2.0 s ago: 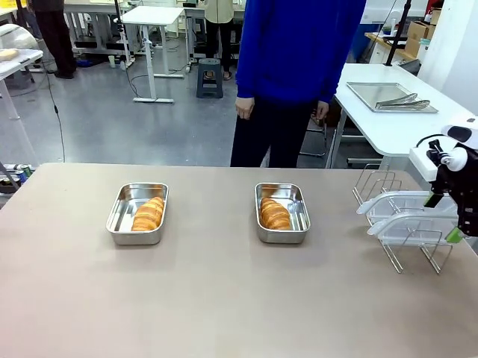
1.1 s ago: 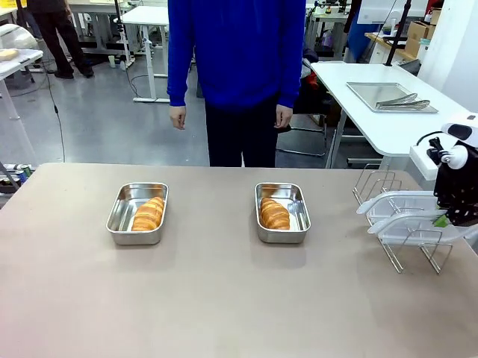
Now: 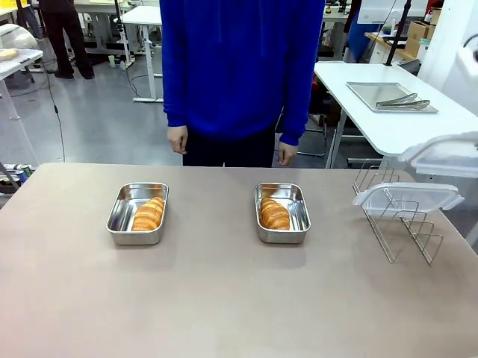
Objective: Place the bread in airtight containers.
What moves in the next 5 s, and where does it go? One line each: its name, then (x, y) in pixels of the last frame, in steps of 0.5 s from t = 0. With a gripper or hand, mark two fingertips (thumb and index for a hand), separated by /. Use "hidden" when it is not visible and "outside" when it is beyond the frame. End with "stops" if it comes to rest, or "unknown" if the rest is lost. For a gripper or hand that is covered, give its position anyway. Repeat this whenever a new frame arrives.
clear plastic lid: (456, 155) (418, 99) (382, 102) (347, 105) (311, 108) (311, 108) (310, 108) (301, 111) (246, 129) (163, 158) (136, 205)
human hand on the left: (184, 148)/(184, 154) (160, 162)/(156, 168) (203, 144)/(202, 156) (246, 127)/(248, 145) (289, 110)/(294, 133) (287, 115)/(291, 128) (286, 116)/(290, 127) (276, 116)/(279, 129) (220, 124)/(219, 139) (147, 151)/(135, 157) (117, 198)/(100, 208)
human hand on the right: (281, 160)/(280, 166) (251, 156)/(249, 161) (273, 136)/(273, 146) (296, 117)/(297, 130) (318, 97)/(320, 115) (318, 96)/(320, 110) (316, 95)/(319, 108) (311, 99)/(315, 110) (276, 118)/(282, 129) (198, 146)/(198, 166) (169, 193)/(177, 202)
robot's right gripper: outside (444, 93)/(447, 99) (350, 98)/(354, 103) (322, 102)/(325, 108) (321, 105)/(325, 110) (322, 105)/(326, 110) (322, 104)/(325, 110) (318, 88)/(339, 118) (356, 73)/(367, 101) (434, 81)/(440, 105) (460, 121)/(464, 143)

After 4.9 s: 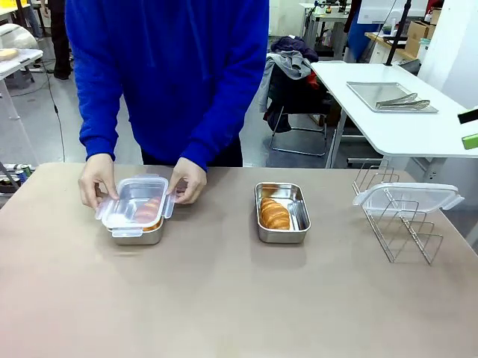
clear plastic lid: (409, 199) (409, 199) (409, 199) (409, 199) (409, 199) (409, 199) (409, 199) (409, 199) (409, 199) (409, 199) (425, 164)
human hand on the left: (116, 198)/(99, 207) (118, 199)/(102, 209) (119, 198)/(103, 205) (119, 199)/(105, 206) (119, 200)/(105, 208) (119, 200)/(103, 208) (119, 201)/(105, 208) (134, 181)/(124, 192) (144, 168)/(136, 181) (144, 166)/(137, 180) (156, 151)/(149, 159)
human hand on the right: (169, 192)/(176, 201) (167, 196)/(176, 205) (160, 197)/(170, 208) (162, 200)/(169, 212) (161, 200)/(171, 213) (162, 200)/(171, 213) (162, 201)/(165, 215) (138, 213)/(141, 228) (123, 221)/(125, 236) (122, 222)/(123, 237) (178, 165)/(184, 173)
robot's right gripper: (458, 120)/(462, 142) (459, 122)/(463, 144) (459, 123)/(462, 145) (459, 123)/(462, 145) (451, 128)/(454, 152) (421, 158)/(428, 189) (417, 178)/(427, 210) (408, 184)/(413, 202) (408, 187)/(411, 200) (410, 191)/(411, 197) (422, 171)/(424, 176)

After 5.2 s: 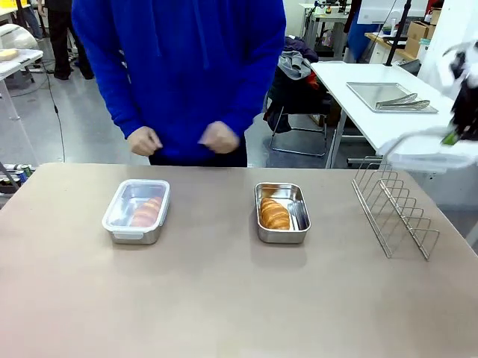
clear plastic lid: (431, 150) (422, 83) (338, 79) (314, 94) (312, 99) (313, 98) (313, 98) (290, 113) (282, 153) (282, 187) (283, 206)
human hand on the left: (161, 145)/(154, 151) (160, 162)/(155, 167) (199, 153)/(200, 161) (215, 146)/(220, 157) (266, 97)/(275, 133) (286, 95)/(292, 118) (293, 102)/(295, 112) (274, 118)/(275, 132) (265, 140)/(258, 167) (263, 177)/(250, 201) (262, 202)/(248, 216)
human hand on the right: (200, 142)/(208, 148) (245, 136)/(247, 141) (266, 150)/(264, 156) (294, 138)/(288, 145) (327, 91)/(326, 116) (332, 81)/(334, 103) (331, 80)/(334, 97) (308, 98)/(316, 114) (303, 142)/(312, 153) (303, 178)/(315, 188) (303, 198)/(315, 207)
robot's right gripper: (441, 143)/(442, 148) (448, 66)/(449, 73) (353, 67)/(355, 74) (327, 91)/(330, 98) (327, 92)/(329, 99) (327, 92)/(330, 98) (325, 76)/(339, 111) (334, 73)/(348, 109) (416, 38)/(417, 74) outside outside

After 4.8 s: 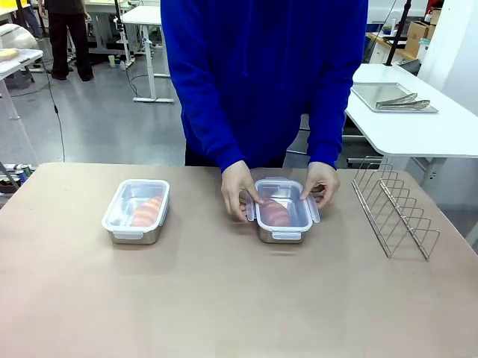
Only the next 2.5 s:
human hand on the left: (262, 201)/(246, 220) (262, 202)/(250, 210) (262, 205)/(252, 216) (296, 222)/(294, 236) (206, 159)/(201, 168) (159, 158)/(155, 165)
human hand on the right: (302, 198)/(317, 207) (303, 198)/(311, 207) (302, 198)/(310, 209) (278, 175)/(287, 186) (280, 159)/(279, 166) (264, 148)/(262, 152)

